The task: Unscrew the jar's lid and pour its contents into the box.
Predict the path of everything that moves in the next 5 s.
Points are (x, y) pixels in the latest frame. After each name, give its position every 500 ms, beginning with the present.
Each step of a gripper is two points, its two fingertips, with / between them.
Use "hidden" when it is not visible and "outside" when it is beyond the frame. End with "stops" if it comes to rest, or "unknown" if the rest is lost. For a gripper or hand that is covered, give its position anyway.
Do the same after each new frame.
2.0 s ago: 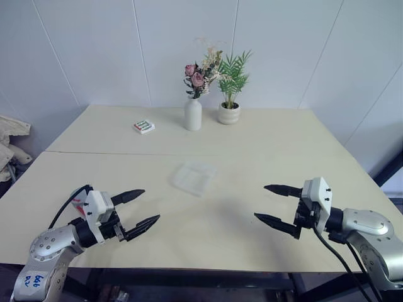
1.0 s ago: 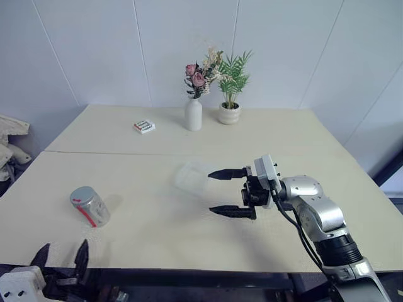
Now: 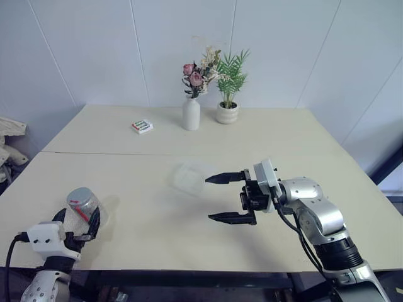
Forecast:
silver jar with red stripe: (88, 209) (88, 209) (90, 209) (117, 201) (161, 188) (174, 195) (181, 197) (185, 201) (190, 205) (191, 206) (185, 204)
gray lid with red mark: (79, 197) (79, 197) (82, 197) (111, 188) (158, 172) (173, 179) (179, 181) (184, 184) (191, 189) (193, 189) (186, 187)
left gripper: (65, 208)/(98, 206) (70, 201)/(105, 198) (76, 199)/(102, 197) (107, 190)/(129, 192) (158, 176)/(176, 185) (171, 181)/(187, 195) (177, 183)/(193, 198) (184, 186)/(198, 202) (193, 190)/(204, 208) (195, 191)/(205, 211) (188, 189)/(198, 208)
right gripper: (205, 181)/(208, 216) (206, 181)/(207, 215) (206, 180)/(207, 215) (198, 170)/(195, 203) (186, 155)/(175, 183) (179, 161)/(167, 186) (177, 166)/(165, 187) (178, 172)/(171, 191) (180, 176)/(180, 197) (180, 178)/(185, 201) (181, 174)/(187, 204)

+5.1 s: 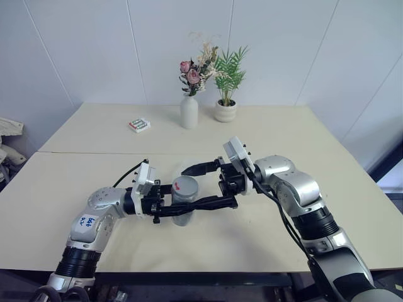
right gripper: (181, 174)/(188, 204) (178, 171)/(182, 201) (175, 170)/(176, 198) (172, 168)/(170, 195) (190, 165)/(187, 190) (211, 162)/(208, 186) (214, 160)/(211, 186) (186, 169)/(184, 200) (182, 170)/(181, 199) (175, 171)/(173, 199) (177, 168)/(175, 196)

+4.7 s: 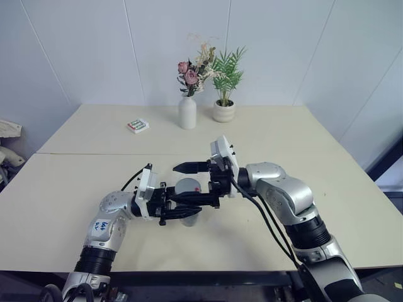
right gripper: (173, 169)/(170, 198) (180, 167)/(178, 196) (198, 161)/(193, 185) (210, 155)/(205, 176) (186, 163)/(181, 188) (181, 167)/(176, 193) (181, 169)/(177, 195) (182, 170)/(178, 197) (186, 171)/(182, 198) (192, 171)/(189, 196) (196, 172)/(194, 197)

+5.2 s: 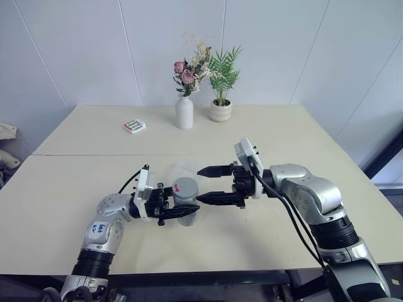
silver jar with red stripe: (186, 204) (186, 204) (186, 204) (185, 206) (185, 208) (181, 205) (170, 197) (163, 191) (152, 176) (146, 154) (157, 147)
gray lid with red mark: (185, 187) (186, 187) (185, 182) (185, 170) (184, 157) (223, 148) (273, 180) (280, 195) (278, 195) (283, 197) (284, 197)
left gripper: (188, 189)/(200, 207) (188, 189)/(200, 207) (188, 190)/(200, 208) (188, 192)/(200, 210) (188, 194)/(199, 212) (184, 192)/(195, 210) (170, 184)/(185, 199) (163, 179)/(178, 193) (149, 165)/(167, 174) (147, 144)/(160, 152) (160, 139)/(171, 148)
right gripper: (196, 173)/(196, 198) (186, 173)/(185, 198) (179, 170)/(178, 194) (177, 160)/(175, 179) (175, 149)/(172, 165) (216, 141)/(211, 153) (267, 174)/(260, 182) (271, 185)/(264, 193) (257, 167)/(248, 185) (235, 164)/(228, 184) (232, 165)/(224, 184)

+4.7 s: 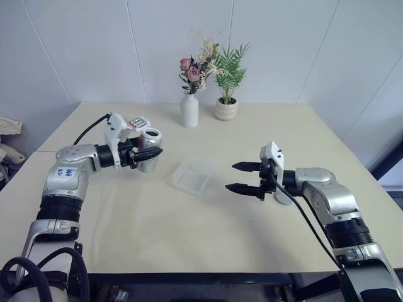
silver jar with red stripe: (149, 150) (163, 145) (177, 140) (192, 137) (158, 145) (124, 153) (102, 164) (98, 171) (95, 174) (93, 175) (90, 176)
gray lid with red mark: (284, 198) (284, 197) (285, 197) (285, 197) (281, 195) (277, 194) stops
left gripper: (151, 140)/(162, 150) (166, 138)/(176, 146) (180, 136)/(189, 143) (195, 135)/(204, 141) (155, 140)/(169, 144) (115, 145)/(133, 148) (89, 154)/(112, 155) (83, 161)/(112, 161) (83, 165)/(113, 168) (93, 169)/(117, 183) (104, 174)/(121, 198)
right gripper: (232, 166)/(225, 186) (232, 164)/(223, 183) (233, 162)/(222, 179) (232, 160)/(220, 176) (231, 156)/(220, 175) (230, 152)/(220, 175) (223, 151)/(215, 176) (219, 154)/(211, 180) (221, 160)/(214, 187) (232, 171)/(227, 199) (242, 182)/(240, 212)

